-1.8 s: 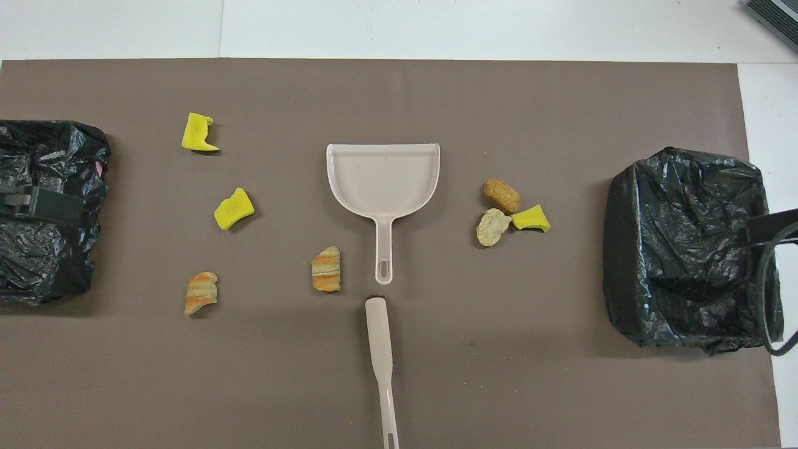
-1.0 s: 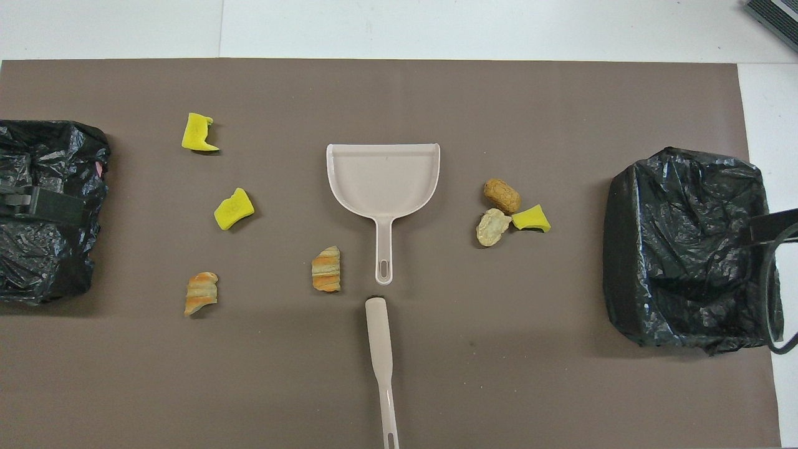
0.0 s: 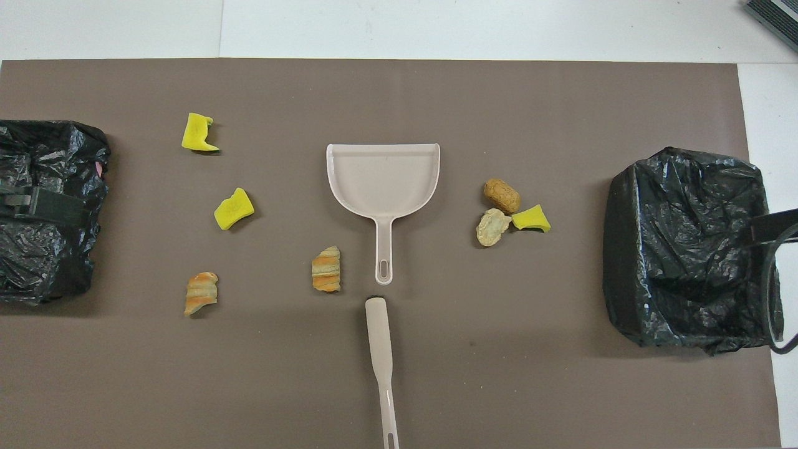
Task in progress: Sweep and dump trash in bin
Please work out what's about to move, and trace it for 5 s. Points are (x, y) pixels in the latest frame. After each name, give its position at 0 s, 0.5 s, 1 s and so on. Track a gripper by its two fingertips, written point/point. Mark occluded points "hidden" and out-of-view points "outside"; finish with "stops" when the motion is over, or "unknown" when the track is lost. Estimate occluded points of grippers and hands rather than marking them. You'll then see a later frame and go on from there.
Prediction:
robot's left gripper: (76, 220)/(0, 217) (76, 220)/outside (78, 221)/(1, 218) (132, 239)/(65, 234) (265, 296)/(211, 290) (348, 341)/(300, 333) (407, 391)/(358, 384) (407, 405)/(364, 401) (393, 403)/(377, 402) stops
robot's right gripper: outside/(748, 234) outside/(748, 234) outside/(748, 234) outside/(740, 239) (686, 225)/(624, 227) (596, 220)/(543, 216) (519, 220)/(467, 214) (454, 223)/(404, 218) (413, 243)/(366, 243) (402, 251)/(355, 252) (407, 248)/(361, 250)

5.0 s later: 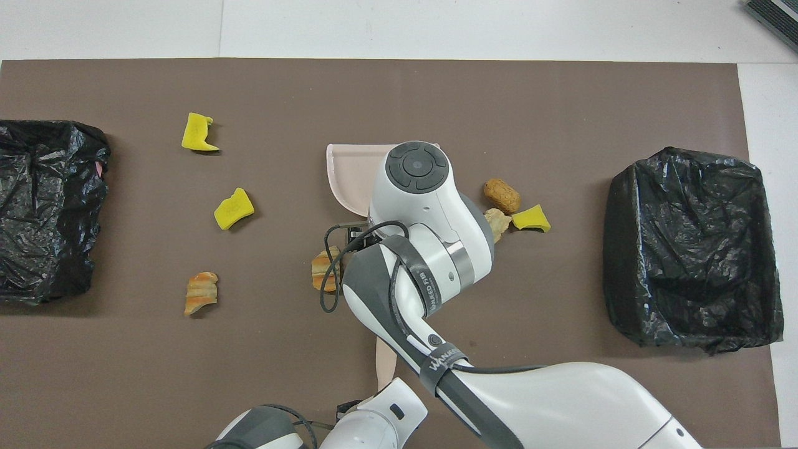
beige dustpan: (383, 190) (383, 190) (378, 190) (376, 186) (393, 181) (416, 181) (410, 237) (402, 270) (400, 281) stops
beige hand brush: (385, 369) (383, 369) (367, 367) (340, 356) (291, 325) (256, 299) (185, 212) (144, 156) (167, 161) (209, 189) (241, 213)
notched yellow sponge piece: (198, 132) (198, 132) (198, 132) (198, 132) (198, 132) (198, 132) (198, 132) (198, 132) (218, 147) (250, 172) (282, 197)
yellow sponge wedge: (233, 208) (233, 208) (233, 208) (233, 208) (233, 208) (233, 208) (233, 208) (233, 208) (233, 208) (240, 216) (254, 232)
robot's left gripper: (391, 403)/(378, 402) (387, 405)/(373, 405) (358, 393)/(344, 392) (317, 377)/(303, 377) (256, 323)/(242, 324) (194, 254)/(179, 254) (145, 195)/(131, 194) (135, 176)/(122, 172) (165, 197)/(155, 191) (203, 228)/(193, 221) (271, 267)/(260, 261)
robot's right gripper: (407, 248)/(361, 250) (393, 252)/(376, 253) (392, 251)/(377, 254) (426, 236)/(413, 244) (488, 221)/(480, 234) (479, 248)/(474, 263) (483, 275)/(480, 291) (477, 286)/(475, 301) (480, 291)/(477, 307) stops

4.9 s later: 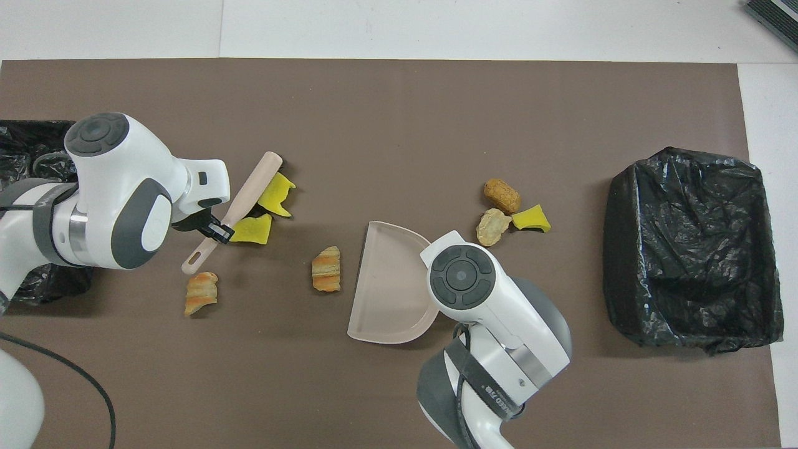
beige dustpan: (400, 284) (400, 284) (400, 285) (400, 286) (400, 286) (400, 286) (400, 286) (400, 286) (400, 286) (400, 286) (415, 271)
beige hand brush: (236, 210) (288, 241) (317, 266) (213, 260) (166, 315) (169, 333) (208, 313) (261, 289) (339, 297) (349, 291) (307, 266)
notched yellow sponge piece: (276, 193) (330, 227) (374, 255) (357, 239) (357, 239) (357, 239) (357, 239) (357, 239) (397, 266) (421, 280) (436, 267)
yellow sponge wedge: (252, 229) (267, 252) (281, 271) (281, 271) (281, 271) (281, 271) (281, 271) (300, 274) (367, 288) (396, 293) (406, 277)
striped croissant piece: (201, 293) hidden hidden (201, 293) (201, 293) (202, 291) (232, 272) (285, 251) (366, 254) (397, 256) (411, 239)
striped croissant piece: (325, 269) (335, 282) (343, 292) (334, 286) (334, 286) (334, 286) (334, 286) (339, 290) (373, 311) (390, 321) (400, 306)
robot's left gripper: (263, 262)/(253, 256) (308, 304)/(298, 299) (314, 296)/(303, 292) (212, 290)/(197, 290) (172, 340)/(157, 345) (172, 370)/(157, 374) (234, 330)/(221, 333) (311, 311)/(299, 310) (366, 336)/(353, 334) (346, 313)/(334, 312) (290, 284)/(276, 285)

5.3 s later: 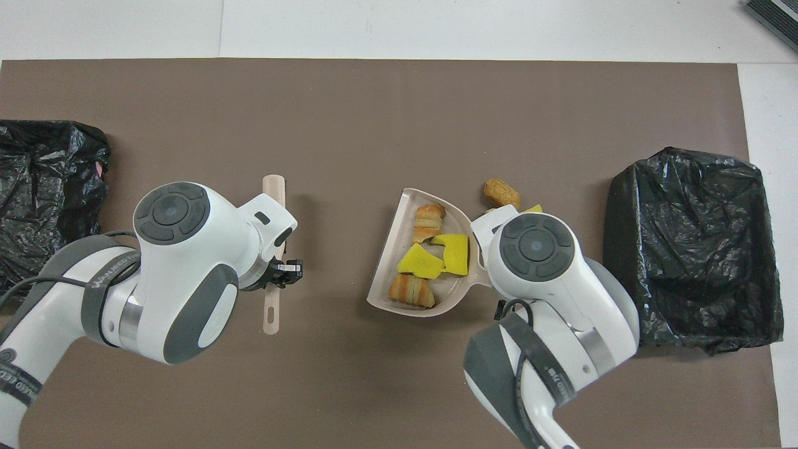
beige dustpan: (431, 256) (463, 236) (584, 195) (722, 208) (765, 217) (793, 224) stops
beige hand brush: (273, 251) (274, 254) (346, 338) (360, 360) stops
notched yellow sponge piece: (453, 253) (486, 235) (609, 199) (745, 213) (792, 218) hidden hidden (797, 216) (797, 212) (770, 221) (764, 226)
yellow sponge wedge: (420, 261) (450, 242) (569, 202) (703, 217) (754, 226) (779, 238) (780, 238) (780, 237) (779, 236) (738, 247) (730, 246)
striped croissant piece: (428, 223) (459, 202) (579, 159) (713, 174) (765, 182) (790, 197) (784, 196) (778, 196) (770, 195) (711, 209) (710, 208)
striped croissant piece: (413, 291) (440, 273) (555, 237) (691, 252) (743, 259) (776, 270) (778, 269) (781, 268) (782, 266) (756, 275) (729, 293)
robot's left gripper: (280, 281)/(266, 282) (307, 308)/(293, 310) (359, 373)/(346, 373) (370, 389)/(357, 391) (377, 381)/(347, 385) (338, 310)/(287, 319) (258, 241)/(204, 245) (184, 233)/(124, 230) (117, 229)/(50, 228) (104, 232)/(36, 232) (77, 219)/(5, 221)
robot's right gripper: (511, 276)/(507, 292) (589, 246)/(583, 262) (695, 233)/(688, 251) outside outside outside outside outside outside outside outside

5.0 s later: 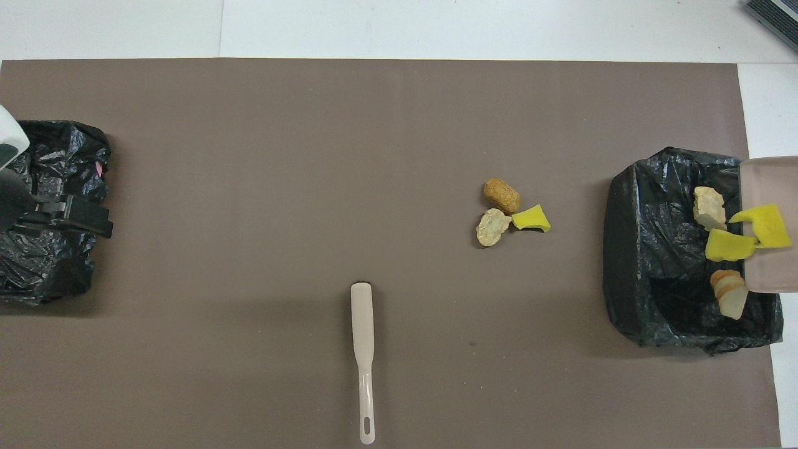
beige dustpan: (793, 224) (794, 221) (796, 218) (781, 215) (699, 199) (578, 176) (483, 178) (426, 175) (379, 174) (361, 177) (360, 183)
notched yellow sponge piece: (764, 226) (754, 224) (747, 216) hidden hidden hidden (748, 210) stops
striped croissant piece: (728, 293) (722, 304) (719, 308) (719, 308) hidden hidden (719, 308) stops
robot's right gripper: outside outside outside outside outside (668, 221)/(655, 237) (539, 246)/(524, 255) (456, 247)/(439, 250) (383, 239)/(367, 240) (364, 242)/(348, 241) (366, 247)/(351, 247)

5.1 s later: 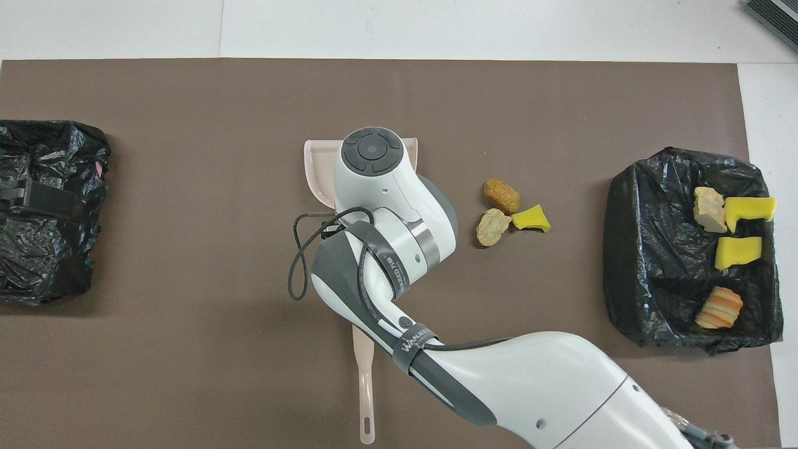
beige hand brush: (363, 358) (363, 358) (363, 358) hidden (363, 358) (363, 358) (363, 358) (364, 358) (411, 341) (502, 301) (549, 263)
robot's left gripper: (71, 216)/outside (71, 216)/outside (71, 216)/outside (71, 216)/outside (99, 198)/(26, 199) (211, 167)/(150, 166) (311, 186)/(259, 189) (383, 239)/(336, 237) (375, 244)/(343, 245) (376, 247)/(348, 248) (369, 249)/(353, 251)
robot's right gripper: (366, 247)/(350, 247) (381, 239)/(335, 240) (389, 271)/(337, 275) (393, 358)/(341, 366) (391, 404)/(341, 409) (392, 414)/(346, 420) (374, 414)/(359, 416) (375, 414)/(361, 416) (426, 412)/(411, 413) (516, 363)/(500, 364) (586, 301)/(571, 305)

